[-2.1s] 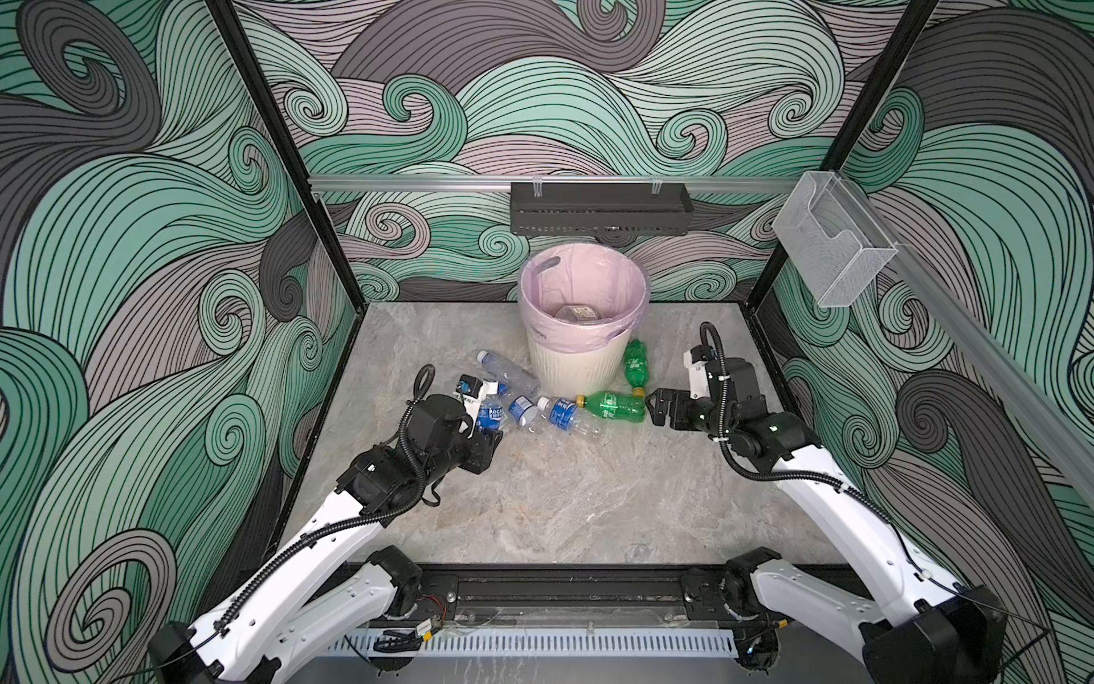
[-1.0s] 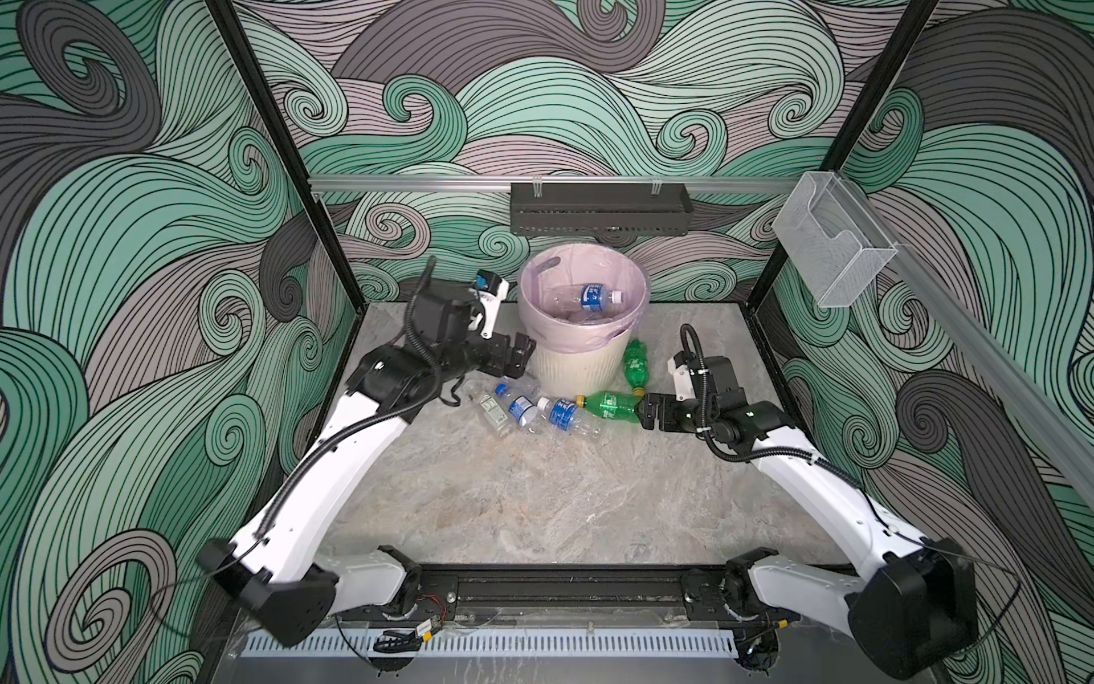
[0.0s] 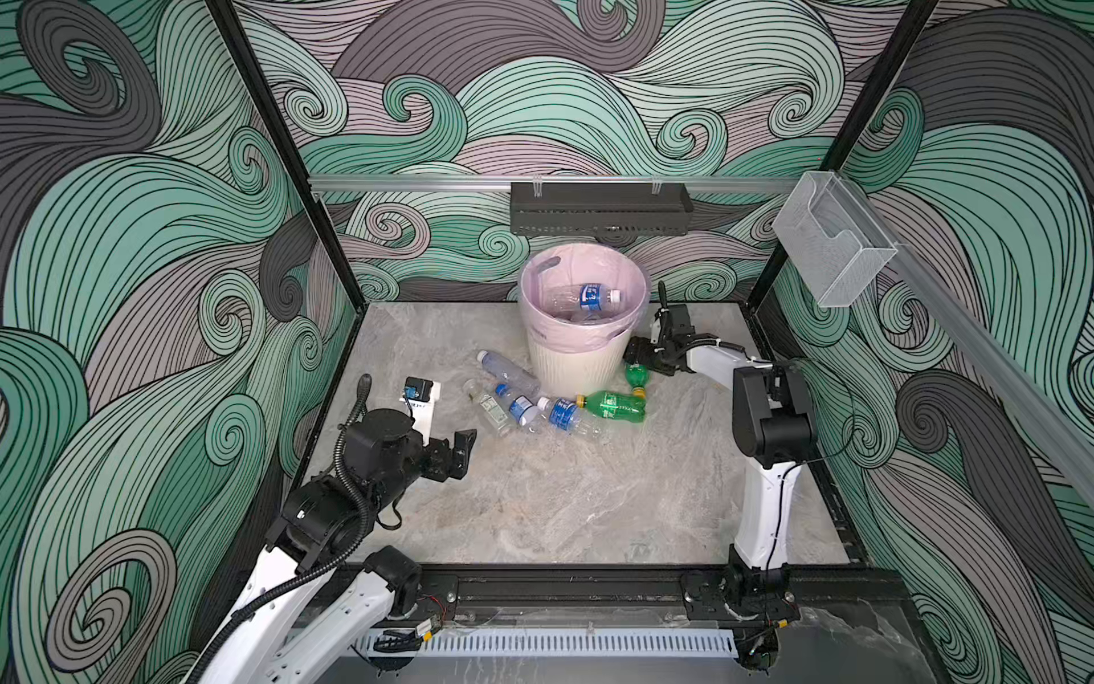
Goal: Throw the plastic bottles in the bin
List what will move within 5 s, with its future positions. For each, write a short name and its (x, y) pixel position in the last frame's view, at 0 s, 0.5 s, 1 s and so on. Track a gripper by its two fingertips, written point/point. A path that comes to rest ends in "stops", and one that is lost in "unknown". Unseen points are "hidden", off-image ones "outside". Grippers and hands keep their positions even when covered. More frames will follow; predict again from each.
green bottle with yellow cap: (636, 364) (644, 373) (668, 381) (669, 358) (644, 317) (583, 292) (573, 316) stops
left gripper: (448, 439)/(475, 433) (453, 438)/(479, 433) (459, 429)/(483, 426) (468, 421)/(491, 419) (480, 412)/(502, 410) (484, 408)/(507, 404) (485, 415)/(508, 404) (488, 421)/(510, 407) (483, 425)/(507, 413) (473, 429)/(497, 422) (461, 434)/(485, 433)
right gripper: (626, 356)/(648, 351) (632, 364)/(656, 361) (654, 371)/(680, 368) (653, 346)/(682, 345) (632, 301)/(664, 300) (611, 275)/(639, 272) (646, 352)/(673, 349) (654, 370)/(680, 369) (655, 374)/(682, 374) (652, 378)/(679, 377) (648, 384)/(674, 381)

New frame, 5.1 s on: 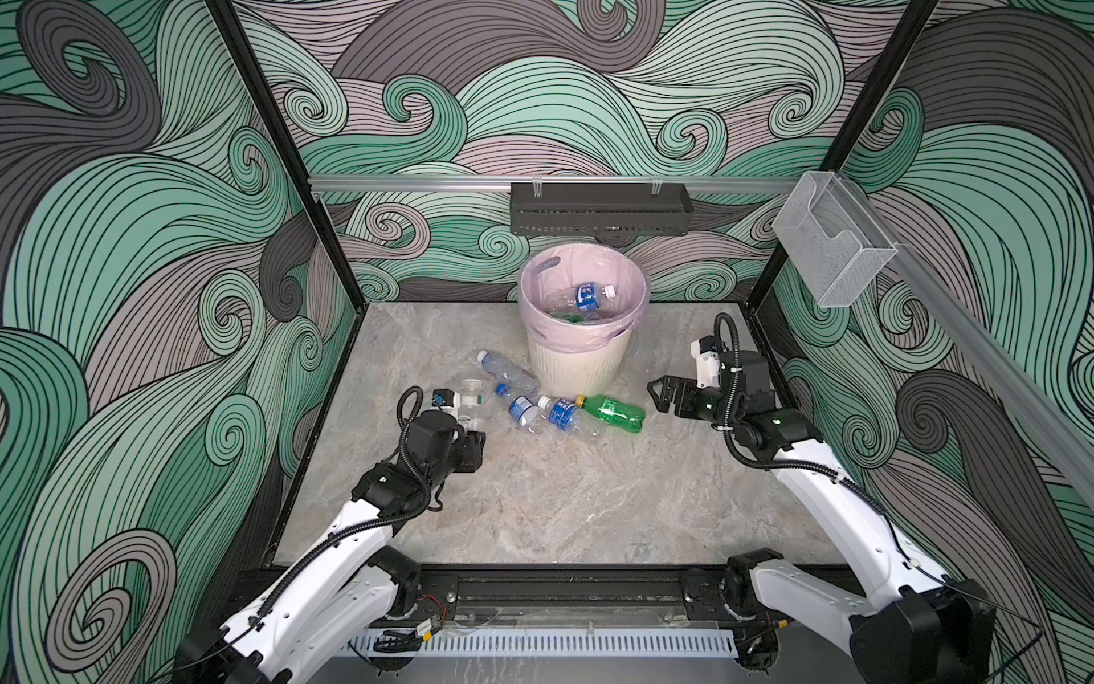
clear bottle with green cap: (470, 412) (518, 287) (594, 298) (600, 304) stops
green bottle with yellow cap: (612, 412) (612, 412) (612, 412) (612, 412) (607, 417) (600, 425) (605, 422) (630, 421) (611, 333) (574, 264) (554, 284)
left gripper: (460, 434)/(484, 434) (506, 315)/(533, 315) (538, 284)/(565, 282) (475, 364)/(502, 361) (455, 407)/(482, 400) (462, 410)/(485, 405) (462, 407)/(485, 402) (467, 399)/(488, 395) (471, 400)/(492, 397) (478, 402)/(500, 400) (491, 402)/(512, 397)
right gripper: (648, 385)/(673, 381) (648, 385)/(673, 381) (643, 392)/(666, 386) (615, 398)/(633, 385) (604, 413)/(623, 398) (593, 429)/(614, 416) (594, 429)/(617, 418) (617, 429)/(642, 422) (600, 325)/(630, 321) (596, 264)/(628, 263) (636, 339)/(666, 339)

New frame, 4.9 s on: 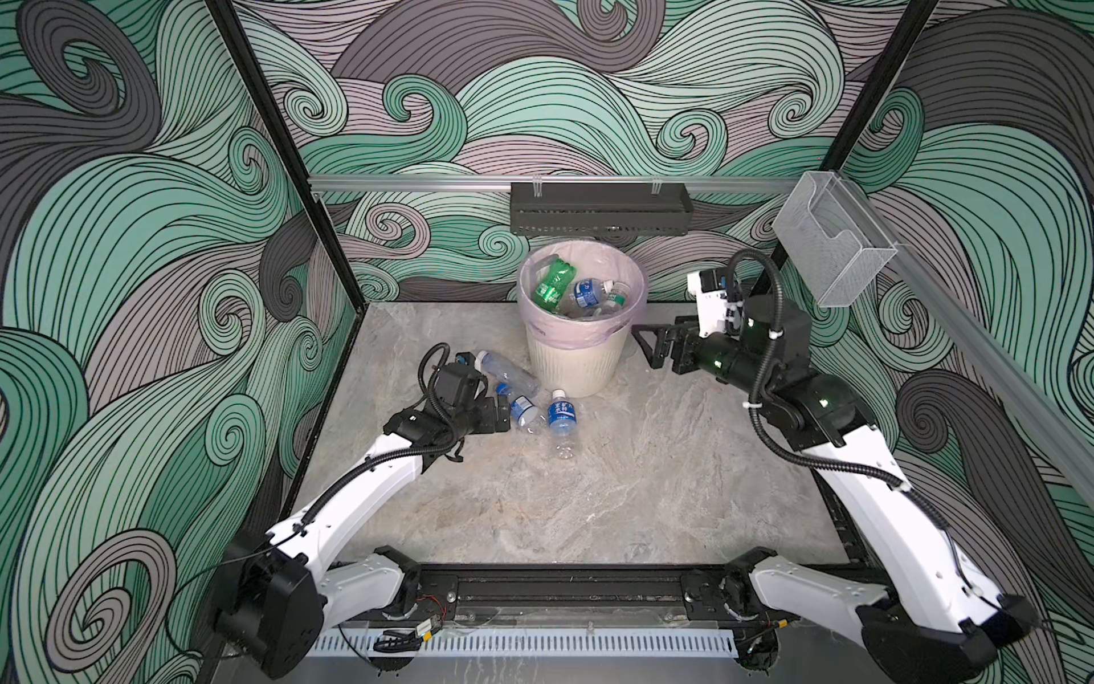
blue-label bottle with blue cap: (521, 409) (521, 409) (513, 416) (497, 427) (479, 424) (525, 260) (546, 286) (550, 301) stops
blue-label bottle with white cap: (562, 424) (562, 424) (562, 424) (562, 424) (562, 424) (562, 424) (562, 424) (562, 424) (561, 424) (565, 421) (587, 418)
left gripper: (487, 400)/(508, 398) (508, 407)/(530, 393) (502, 420)/(526, 409) (487, 434)/(513, 426) (470, 424)/(496, 422) (515, 277)/(544, 277) (519, 321)/(544, 318) (480, 387)/(502, 384) (452, 411)/(473, 408) stops
right gripper: (632, 330)/(663, 330) (650, 373)/(675, 373) (649, 373)/(675, 372) (648, 373)/(673, 371) (644, 405)/(670, 402) (644, 405)/(670, 402) (635, 410)/(661, 405) (599, 415)/(621, 405) (558, 422)/(579, 412) (556, 431)/(579, 423) (578, 434)/(602, 427)

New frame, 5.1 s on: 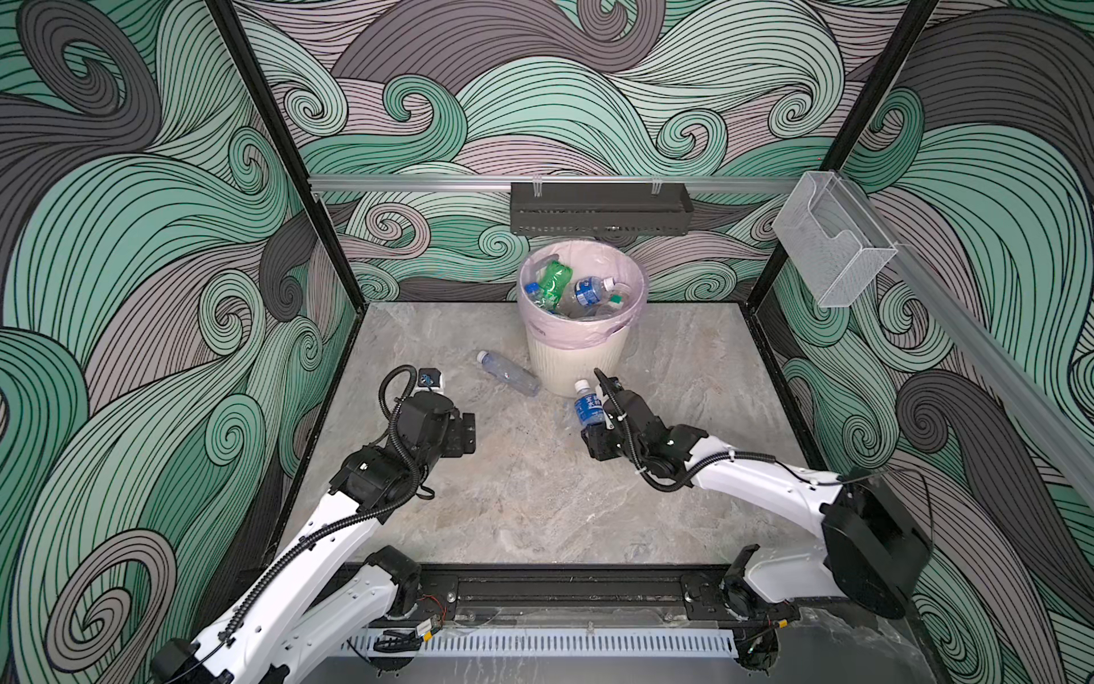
blue-label bottle with white cap: (591, 417) (629, 376) (609, 321) (591, 294) stops
clear unlabelled bottle with white cap: (508, 371) (508, 371) (508, 371) (508, 371) (508, 371) (508, 371) (507, 371) (506, 372) (503, 377) (492, 381) (479, 400)
left gripper: (455, 417)/(475, 416) (462, 411)/(482, 410) (469, 408)/(489, 407) (484, 394)/(504, 391) (496, 379)/(516, 370) (494, 377)/(514, 364) (493, 374)/(513, 360) (496, 373)/(517, 357) (492, 379)/(514, 365) (480, 380)/(503, 372) (468, 399)/(493, 396)
right gripper: (583, 434)/(607, 427) (615, 395)/(644, 391) (603, 344)/(633, 339) (607, 335)/(635, 330) (630, 360)/(656, 358) (638, 369)/(664, 368) (639, 374)/(665, 373) stops

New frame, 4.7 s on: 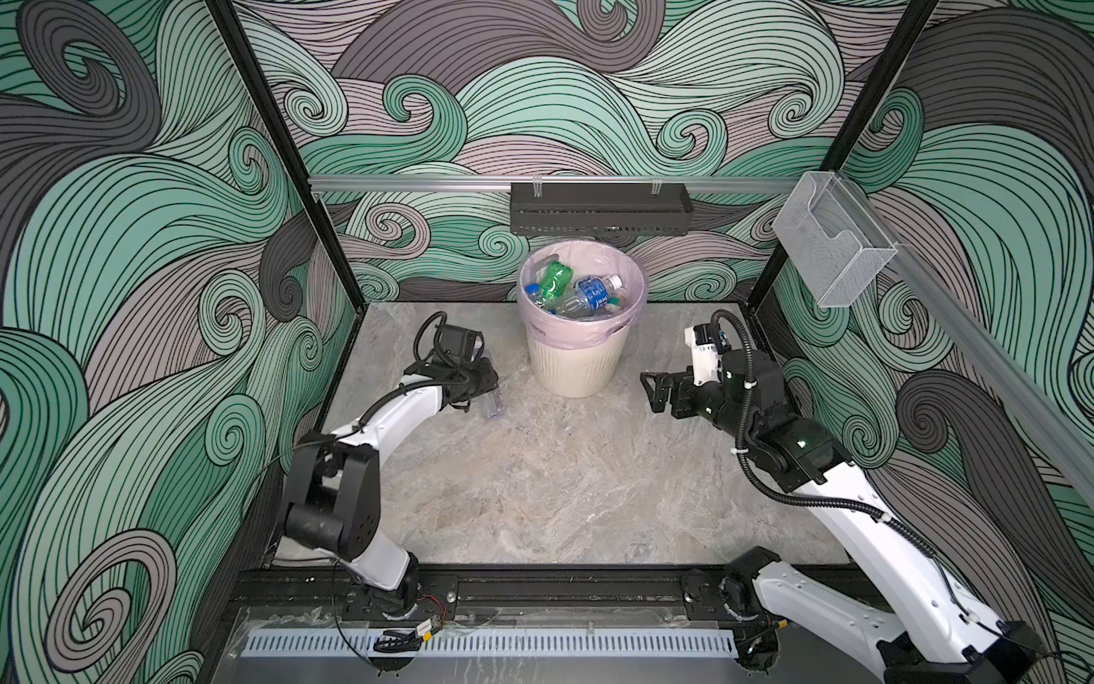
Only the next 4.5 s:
clear unlabelled bottle with white cap: (485, 381) (475, 412) (509, 291) (543, 291) (560, 292) stops
left gripper: (473, 380)/(497, 374) (465, 412)/(491, 410) (497, 298)/(525, 298) (504, 296)/(531, 294) (481, 331)/(504, 328) (438, 384)/(457, 382) (422, 399)/(441, 397) stops
right gripper: (641, 376)/(667, 376) (639, 381)/(665, 380) (638, 383)/(663, 381) (636, 388)/(662, 386) (647, 379)/(672, 378) (686, 367)/(707, 369) (697, 385)/(717, 388) (686, 393)/(706, 396) stops

